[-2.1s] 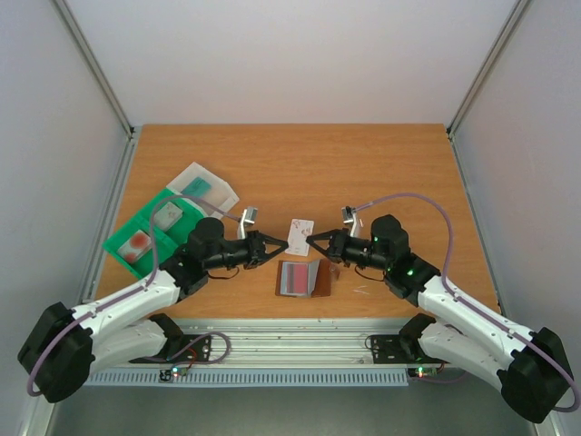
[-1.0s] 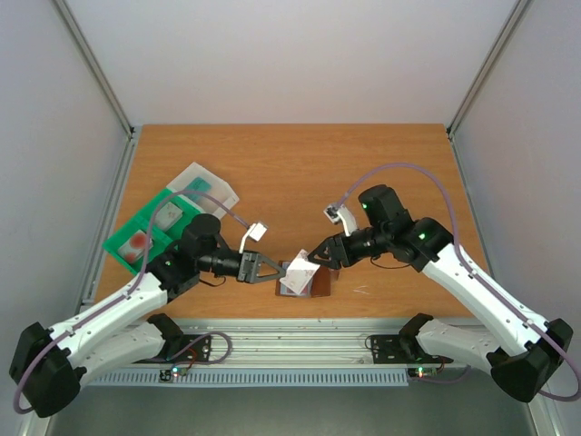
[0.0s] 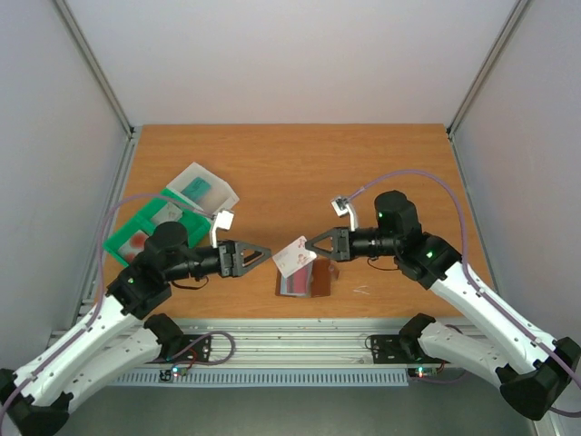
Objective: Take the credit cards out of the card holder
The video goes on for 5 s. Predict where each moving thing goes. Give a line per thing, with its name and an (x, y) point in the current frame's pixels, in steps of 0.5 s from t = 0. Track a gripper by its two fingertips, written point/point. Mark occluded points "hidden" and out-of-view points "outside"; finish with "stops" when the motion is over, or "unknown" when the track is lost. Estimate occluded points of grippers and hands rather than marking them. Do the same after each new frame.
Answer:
white floral card: (294, 256) (286, 239) (281, 232) (265, 226) (240, 216) (207, 210) (190, 213) (173, 214) (166, 215) stops
robot's left gripper: (261, 250)/(270, 253) (265, 250)/(269, 247) (269, 244)/(269, 244) (266, 248)/(266, 248) (245, 230)/(246, 230) (206, 218)/(206, 218) (169, 215)/(169, 215) (163, 215)/(163, 215) (164, 213)/(165, 213) (164, 212)/(164, 211) (159, 210)/(160, 209)
robot's right gripper: (306, 246)/(307, 246) (298, 226)/(298, 226) (296, 224)/(297, 225) (297, 231)/(305, 235) (308, 245)/(323, 248) (310, 253)/(327, 255) (310, 255)/(327, 257) stops

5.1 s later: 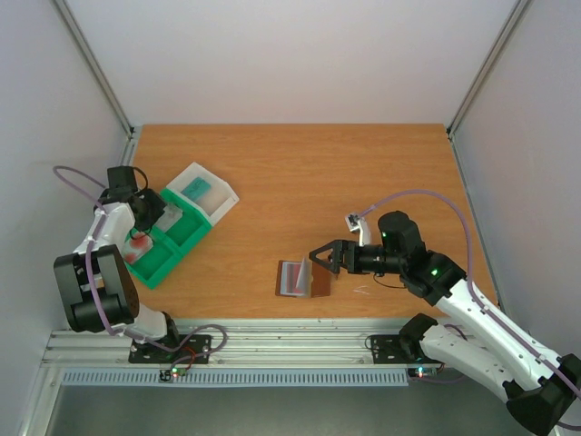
robot's left gripper: (159, 211)/(160, 210) (156, 213)/(157, 211) (152, 217)/(157, 212) (147, 213)/(168, 191) (175, 217)/(196, 197) (195, 235)/(214, 219) (199, 241)/(216, 226) (204, 246)/(218, 234) (228, 250)/(241, 243) (254, 260)/(267, 252) (278, 260)/(289, 252)
robot's right gripper: (310, 258)/(329, 257) (311, 258)/(331, 258) (313, 258)/(333, 257) (315, 255)/(338, 256) (301, 259)/(317, 263) (283, 268)/(300, 273) (272, 272)/(290, 276) (284, 275)/(302, 276) (298, 278)/(306, 278) (305, 280)/(307, 280) (305, 279)/(306, 279)

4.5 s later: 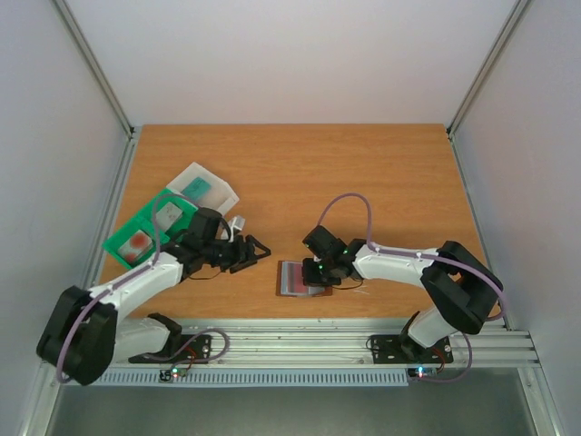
robot's left gripper: (257, 260)/(270, 252) (279, 260)/(290, 252) (284, 259)/(294, 250) (286, 263)/(296, 254) (285, 264)/(296, 255) (287, 263)/(297, 255) (287, 265)/(298, 256) (285, 264)/(297, 256) (286, 264)/(299, 257) (288, 265)/(300, 257) (296, 264)/(307, 258)

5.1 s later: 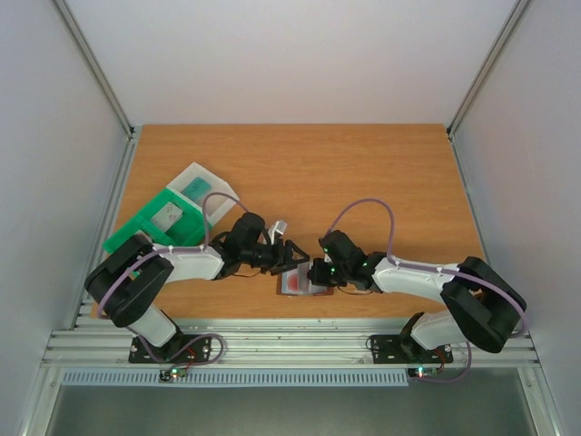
card with red circles: (304, 277) (313, 277) (316, 277) (317, 277) (317, 277) (318, 277) (317, 277) (317, 277) (315, 276) (311, 276) (300, 273)
robot's left gripper: (298, 265)/(309, 259) (308, 266)/(317, 261) (315, 270)/(323, 267) (310, 270)/(318, 266) (306, 271)/(314, 268) (304, 272)/(314, 268) (308, 271)/(316, 268) (311, 270)/(311, 270) (309, 269)/(310, 269) (303, 268)/(303, 268) (293, 266)/(294, 266)
robot's right gripper: (307, 275)/(310, 275) (312, 270)/(316, 270) (330, 268)/(335, 268) (324, 271)/(328, 271) (319, 274)/(324, 274) (326, 280)/(329, 280) stops

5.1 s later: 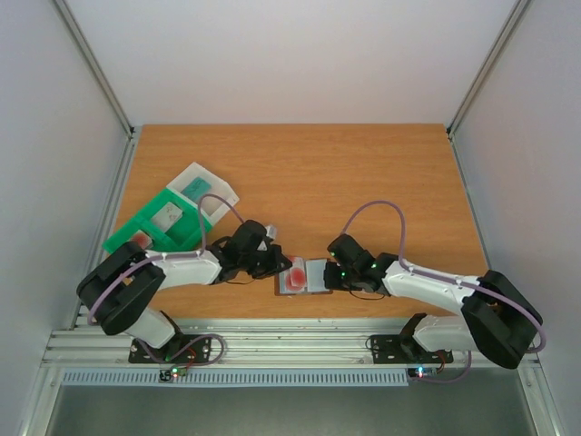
card with red circles: (297, 272) (294, 259) (296, 250) (301, 254) (303, 261) (302, 272) (301, 283) (291, 267) (262, 242) (221, 225) hidden
robot's left gripper: (290, 264)/(290, 264) (287, 252)/(287, 252) (286, 244)/(286, 243) (286, 245)/(288, 244) (282, 259)/(287, 260) (280, 275)/(282, 278) (282, 279)/(282, 279) (279, 271)/(279, 271) (251, 240)/(252, 240) (193, 226)/(193, 226) (152, 226)/(152, 226)
robot's right gripper: (325, 279)/(328, 279) (312, 269)/(321, 270) (300, 262)/(309, 266) (303, 262)/(304, 262) (315, 282)/(315, 281) (314, 294)/(315, 293) (314, 296)/(314, 296) (314, 295)/(323, 280) (315, 284)/(330, 271) (313, 286)/(331, 276) (313, 285)/(332, 277)

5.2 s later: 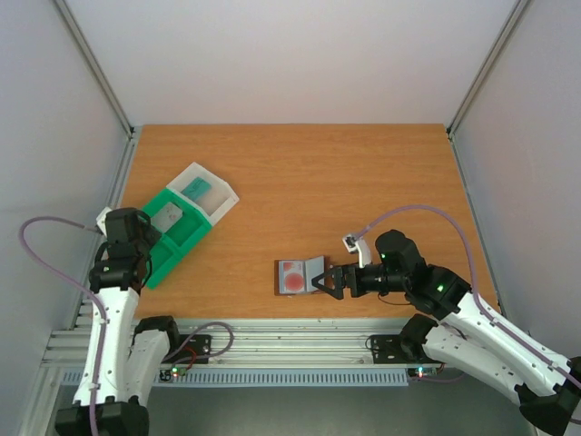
robot's left gripper: (139, 231)/(139, 231) (133, 239)/(133, 239) (136, 241)/(137, 241) (135, 242)/(135, 242) (139, 237)/(139, 237) (133, 239)/(133, 238) (125, 246)/(130, 239) (127, 241)/(131, 236) (135, 241)/(139, 235) (132, 245)/(137, 239) (124, 244)/(146, 214)
robot's right gripper: (313, 284)/(332, 277) (311, 284)/(331, 278) (307, 283)/(329, 278) (304, 278)/(326, 273) (304, 278)/(326, 274) (304, 279)/(326, 275) (304, 280)/(326, 276) (303, 280)/(326, 276) (302, 280)/(325, 277) (301, 280)/(324, 277) (306, 277)/(332, 275)

